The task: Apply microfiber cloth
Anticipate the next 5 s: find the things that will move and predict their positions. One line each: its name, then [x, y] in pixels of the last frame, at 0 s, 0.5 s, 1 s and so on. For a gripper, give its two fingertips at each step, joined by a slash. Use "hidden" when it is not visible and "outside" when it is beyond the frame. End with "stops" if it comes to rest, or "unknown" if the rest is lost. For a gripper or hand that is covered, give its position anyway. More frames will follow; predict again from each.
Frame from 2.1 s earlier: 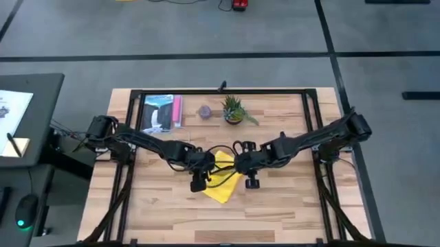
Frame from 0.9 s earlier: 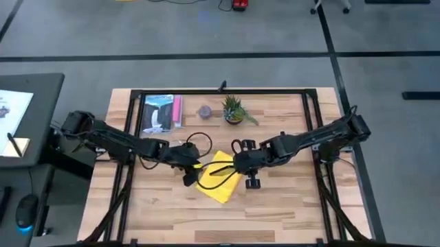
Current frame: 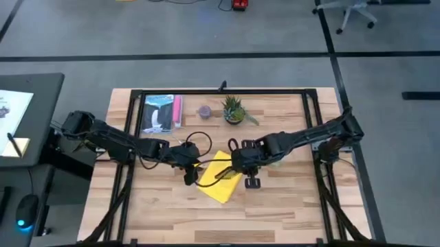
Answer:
black smartphone: [228, 172] [227, 170] [224, 167] [222, 165] [221, 166] [222, 167] [221, 168] stops
left gripper: [201, 161]/[203, 169] [203, 162]/[204, 169] [204, 162]/[205, 169] [204, 162]/[206, 169] [204, 163]/[205, 170] [203, 164]/[204, 171] [203, 165]/[203, 172] [203, 166]/[203, 174] [203, 166]/[203, 175] [204, 166]/[204, 174] [210, 167]/[209, 174]
right gripper: [229, 168]/[231, 172] [227, 166]/[229, 170] [224, 164]/[226, 168] stops

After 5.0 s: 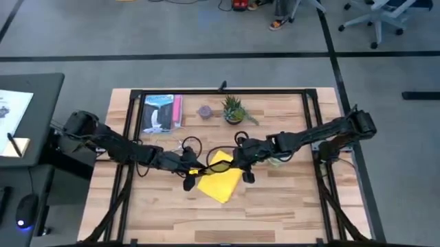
black smartphone: [218, 167] [218, 167] [210, 161] [202, 158] [193, 156] [193, 157] [194, 158] [196, 158] [195, 159] stops
yellow microfiber cloth: [220, 177] [220, 177] [220, 177] [220, 177] [220, 177] [216, 178] [212, 179] [194, 170] [196, 160] [206, 153] [212, 149]
left gripper: [210, 167]/[209, 174] [210, 169]/[209, 173] [201, 165]/[201, 168] [192, 163]/[194, 167] [184, 162]/[186, 166] [183, 163]/[185, 167] [185, 165]/[187, 168] stops
right gripper: [225, 163]/[226, 167] [225, 163]/[226, 167] [227, 154]/[230, 167] [221, 162]/[226, 173] [215, 170]/[223, 179] [214, 173]/[221, 178] [214, 176]/[218, 175] [199, 168]/[202, 165] [201, 156]/[204, 154] [209, 149]/[213, 147] [213, 146]/[217, 145]

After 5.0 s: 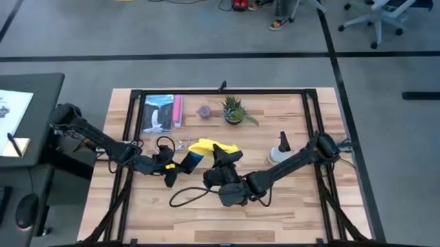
black smartphone: [192, 160] [194, 158] [195, 155] [195, 152] [195, 149] [196, 146] [195, 143] [194, 145] [193, 145] [192, 148] [192, 148]
yellow microfiber cloth: [212, 149] [205, 149] [200, 150] [199, 152] [197, 159] [197, 158] [200, 154] [202, 145] [198, 144] [197, 137] [197, 142]
left gripper: [185, 166]/[187, 170] [186, 165]/[188, 169] [187, 164]/[189, 168] [186, 161]/[189, 165] [186, 158]/[188, 162] [187, 155]/[189, 159] [187, 154]/[189, 158] [187, 156]/[189, 160] stops
right gripper: [213, 146]/[217, 145] [202, 151]/[206, 150] [196, 155]/[199, 153] [198, 156]/[201, 154] [196, 165]/[199, 163] [195, 163]/[199, 161] [199, 159]/[202, 157] [202, 151]/[206, 149] [197, 151]/[201, 149] [197, 142]/[200, 140] [198, 149]/[201, 147]

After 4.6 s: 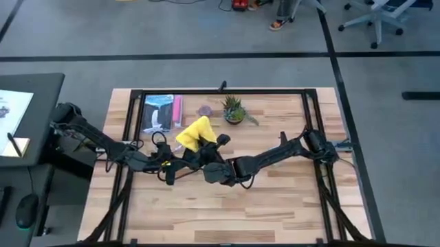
yellow microfiber cloth: [197, 134] [198, 144] [201, 146] [205, 143] [210, 139] [207, 141] [197, 150] [200, 139] [203, 135] [207, 132] [211, 136]
right gripper: [197, 140]/[201, 138] [198, 151]/[201, 149] [201, 151]/[205, 149] [207, 145]/[211, 143] [213, 139]/[216, 137] [208, 144]/[212, 141] [196, 152]/[199, 150] [205, 138]/[208, 136] [207, 137]/[211, 135] [210, 136]/[213, 134] [214, 140]/[217, 138]

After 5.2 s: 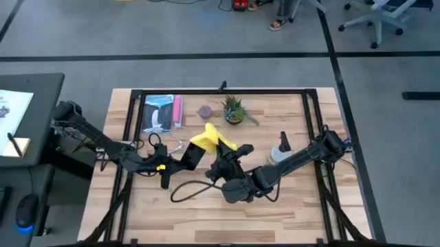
yellow microfiber cloth: [212, 140] [195, 152] [207, 138] [214, 132] [200, 151] [197, 152] [195, 153] [193, 155] [201, 161] [214, 152] [212, 157]
right gripper: [216, 142]/[219, 140] [197, 158]/[200, 156] [210, 144]/[213, 142] [217, 136]/[220, 134] [201, 155]/[204, 153] [195, 156]/[198, 154] [194, 158]/[197, 155] [193, 161]/[197, 158] [199, 165]/[202, 163] [210, 158]/[213, 156] [206, 158]/[211, 157]

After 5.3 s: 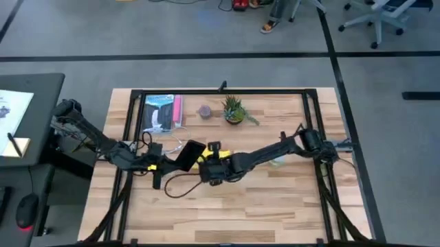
black smartphone: [190, 156] [188, 156] [188, 156] [192, 162] [204, 166] [208, 169] [209, 171] [211, 172] stops
yellow microfiber cloth: [210, 159] [209, 163] [208, 165] [209, 166] [209, 167] [209, 167] [209, 168] [210, 168] stops
left gripper: [179, 163]/[181, 167] [178, 163]/[180, 167] [178, 163]/[180, 167] [183, 165]/[184, 169] [196, 165]/[196, 169] [199, 167]/[198, 171] [200, 168]/[199, 172] [202, 168]/[201, 173] [203, 168]/[203, 173] [199, 165]/[198, 175] [193, 166]/[195, 177]
right gripper: [203, 158]/[209, 157] [200, 165]/[212, 163] [201, 163]/[213, 161] [211, 162]/[216, 163] [219, 171]/[225, 165] [220, 175]/[225, 167] [220, 177]/[224, 169] [221, 176]/[223, 170] stops

